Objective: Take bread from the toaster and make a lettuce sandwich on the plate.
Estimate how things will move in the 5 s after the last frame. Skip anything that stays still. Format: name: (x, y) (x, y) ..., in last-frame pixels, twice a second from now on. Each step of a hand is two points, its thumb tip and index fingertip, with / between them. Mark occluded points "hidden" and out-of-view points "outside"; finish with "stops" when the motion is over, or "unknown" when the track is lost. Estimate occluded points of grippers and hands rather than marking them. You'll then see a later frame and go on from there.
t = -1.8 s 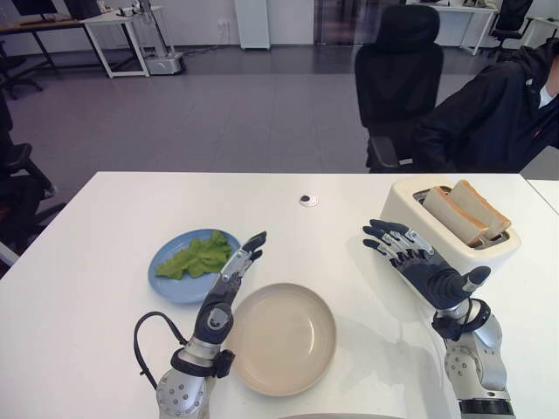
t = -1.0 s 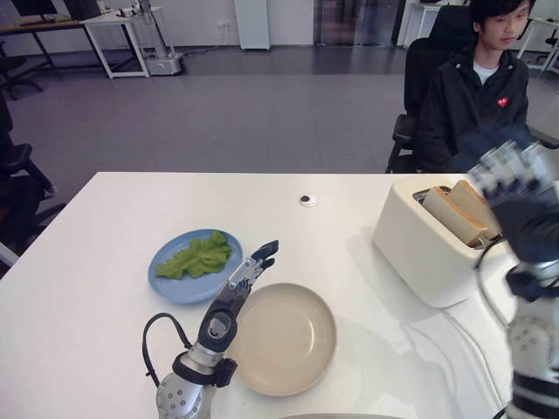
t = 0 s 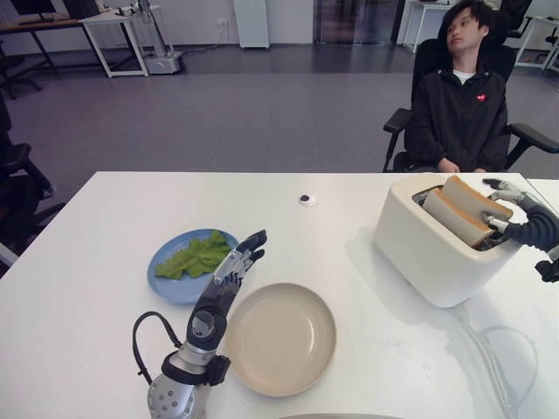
slice of toast bread: (475, 206) (407, 253) (339, 301) (284, 339) stops
green lettuce leaf: (197, 258) (197, 258) (197, 258) (196, 256) (193, 251) (206, 257) (205, 257) (207, 253) (216, 258) (254, 297) (293, 337)
left robot hand: (200, 324)/(265, 231) (198, 309)/(233, 236) (197, 294)/(201, 241) (192, 281)/(174, 247) (171, 275)/(166, 254) (192, 277)/(189, 232) (197, 257)/(179, 225) (199, 261)/(193, 239) (209, 273)/(212, 254) (250, 313)/(250, 277) (290, 354)/(287, 300)
right robot hand: (484, 216)/(489, 197) (416, 239)/(408, 222) (347, 261)/(328, 246) (294, 281)/(263, 267) (300, 292)/(263, 273) (330, 265)/(293, 246) (346, 256)/(308, 238) (344, 258)/(307, 241) (344, 258)/(307, 241) (350, 253)/(312, 236) (356, 247)/(317, 230)

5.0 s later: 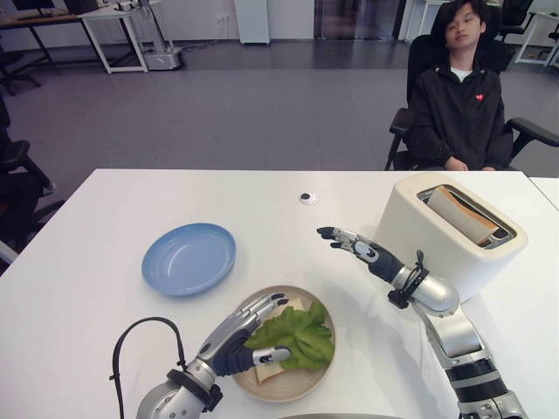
slice of toast bread: (284, 339) (284, 339) (284, 339) (284, 339) (285, 340) (286, 340) (286, 340) (286, 339) (304, 291) (316, 251) (322, 224)
slice of toast bread: (460, 220) (459, 220) (457, 219) (422, 246) (364, 290) (307, 334) (293, 339) (290, 333) (307, 287) (318, 247) (325, 220)
green lettuce leaf: (293, 337) (293, 337) (293, 337) (293, 337) (294, 337) (294, 337) (294, 334) (293, 330) (309, 283) (321, 246) (328, 221)
beige plate: (279, 343) (279, 343) (279, 343) (280, 343) (281, 344) (282, 344) (282, 343) (282, 342) (299, 293) (311, 252) (319, 225)
left robot hand: (290, 354)/(287, 300) (268, 337)/(272, 278) (246, 321)/(258, 257) (244, 337)/(261, 269) (254, 374)/(276, 305) (264, 412)/(291, 340) (250, 387)/(268, 338) (230, 347)/(236, 326) (264, 332)/(270, 315) (298, 317)/(302, 288) (302, 303)/(315, 255)
right robot hand: (356, 247)/(317, 230) (403, 243)/(384, 222) (450, 238)/(450, 214) (432, 253)/(438, 229) (372, 279)/(372, 258) (312, 306)/(307, 287) (340, 343)/(333, 326) (390, 381)/(382, 368) (346, 347)/(339, 332) (344, 312)/(329, 289) (377, 282)/(342, 248)

